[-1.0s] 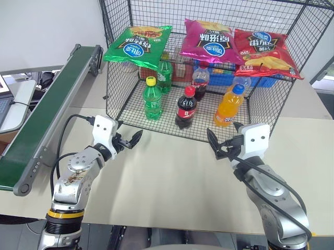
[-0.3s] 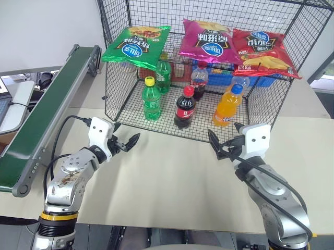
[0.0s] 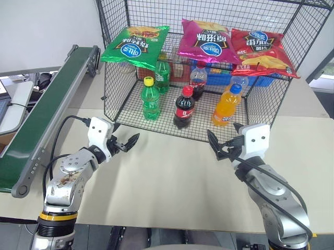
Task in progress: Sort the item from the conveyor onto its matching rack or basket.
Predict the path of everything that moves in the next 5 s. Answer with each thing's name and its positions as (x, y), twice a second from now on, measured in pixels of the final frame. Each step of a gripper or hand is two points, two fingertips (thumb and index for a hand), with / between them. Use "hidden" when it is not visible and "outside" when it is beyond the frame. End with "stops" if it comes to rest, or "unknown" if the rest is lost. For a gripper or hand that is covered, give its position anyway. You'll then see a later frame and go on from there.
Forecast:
full cola bottle with red cap: (185, 108) (185, 108) (174, 102) (26, 11) (66, 40) (61, 48) (46, 64) (34, 80) (20, 103) (9, 127) (24, 130)
left gripper: (121, 123)/(139, 133) (120, 123)/(138, 133) (120, 123)/(138, 134) (112, 121)/(131, 131) (109, 120)/(129, 130) (93, 118)/(114, 125) (34, 108)/(65, 111) (0, 113)/(12, 108) (0, 120)/(14, 115) (0, 123)/(11, 118) (19, 122)/(30, 119)
right gripper: (208, 129)/(233, 123) (208, 129)/(233, 123) (208, 129)/(233, 123) (207, 129)/(232, 122) (206, 127)/(231, 121) (203, 127)/(228, 119) (181, 120)/(199, 101) (156, 110)/(165, 79) (148, 115)/(153, 79) (148, 113)/(154, 76) (154, 114)/(163, 80)
human hand: outside (171, 86)/(179, 78) (178, 89)/(187, 85) outside (56, 23)/(63, 23) (47, 33)/(56, 32) outside outside outside outside outside

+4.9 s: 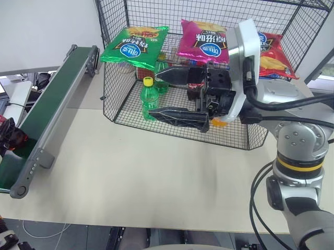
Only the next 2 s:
full cola bottle with red cap: (7, 132) (92, 121) (152, 112) (182, 107) (194, 105)
left gripper: (0, 124)/(12, 118) (96, 117)/(104, 125) (157, 110)/(165, 123) (179, 105)/(191, 115) (188, 104)/(202, 111)
right gripper: (148, 112)/(154, 76) (178, 124)/(195, 98) (199, 137)/(222, 120) (210, 136)/(237, 127) (215, 133)/(245, 127)

